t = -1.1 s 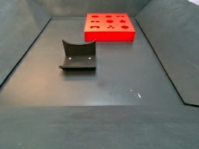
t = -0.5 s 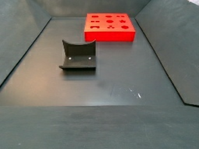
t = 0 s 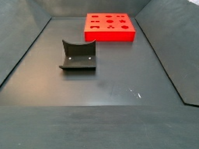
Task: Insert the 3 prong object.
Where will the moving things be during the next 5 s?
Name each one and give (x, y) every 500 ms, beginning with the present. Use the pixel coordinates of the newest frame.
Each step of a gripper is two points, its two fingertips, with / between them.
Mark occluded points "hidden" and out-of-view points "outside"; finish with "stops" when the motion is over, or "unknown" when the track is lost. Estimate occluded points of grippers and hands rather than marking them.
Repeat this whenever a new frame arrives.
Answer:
brown three-prong peg: hidden (110, 1) (110, 5) (109, 7) (109, 10) (110, 11) (111, 12) (111, 14) (111, 15) (111, 18) (111, 20)
robot gripper: outside outside outside outside (104, 7)/(112, 6) (106, 8)/(113, 6) (108, 8)/(115, 7) (108, 10)/(115, 9) (107, 12)/(114, 11) (107, 15)/(114, 13) (107, 18)/(114, 16)

